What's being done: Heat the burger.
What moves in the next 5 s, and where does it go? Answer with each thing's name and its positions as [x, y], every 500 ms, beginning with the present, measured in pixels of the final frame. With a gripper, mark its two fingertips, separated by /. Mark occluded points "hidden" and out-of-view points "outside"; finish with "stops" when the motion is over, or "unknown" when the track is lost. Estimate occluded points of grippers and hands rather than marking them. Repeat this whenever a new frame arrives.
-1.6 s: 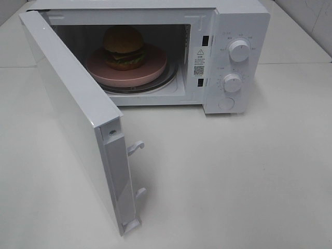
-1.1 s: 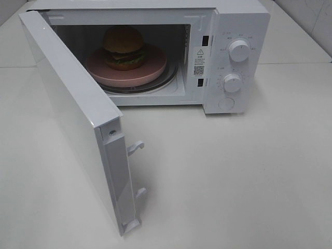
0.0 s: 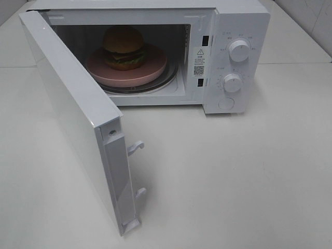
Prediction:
white microwave door: [79, 114] [79, 114] [79, 114] [79, 114] [79, 114] [79, 114] [79, 114] [79, 114] [79, 114] [105, 103] [115, 92]
left gripper: outside outside outside outside outside outside [17, 74]/[20, 80] [39, 81]/[42, 87] [44, 78]/[46, 85] [52, 75]/[55, 81] [59, 64]/[62, 70]

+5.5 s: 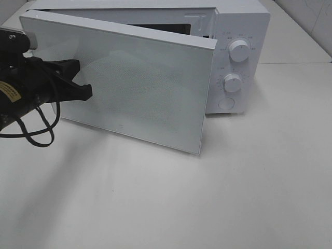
white microwave door: [119, 86] [123, 78] [126, 72] [128, 69] stops
left gripper: [77, 62]/[79, 67] [82, 59]/[85, 64] [90, 54]/[93, 59] [110, 46]/[113, 51] [142, 43]/[144, 48] [153, 30]/[156, 34] [155, 37]/[160, 41] [152, 59]/[159, 62] [118, 65]/[126, 68] outside outside

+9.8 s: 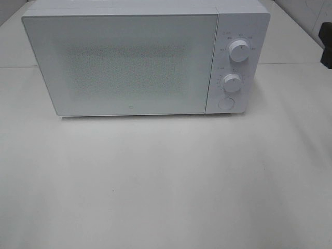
right gripper: [323, 28]/[331, 22] [270, 50]/[313, 43] [229, 86]/[270, 84] [221, 84]/[261, 83] [213, 82]/[253, 81] [214, 85]/[252, 84] [211, 85]/[248, 85] [213, 85]/[250, 84] [216, 82]/[248, 82] [223, 80]/[242, 83] [224, 78]/[241, 86]

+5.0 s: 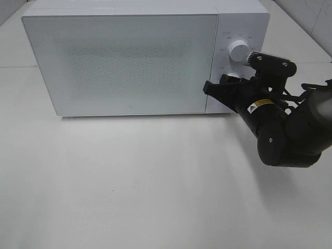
right gripper: [224, 78]/[241, 86] [233, 74]/[230, 92] [236, 74]/[227, 92] [235, 74]/[227, 92] [235, 73]/[227, 92] [236, 70]/[224, 95] [236, 66]/[222, 97] [240, 62]/[222, 95] [255, 53]/[235, 80] [271, 44]/[247, 65] outside

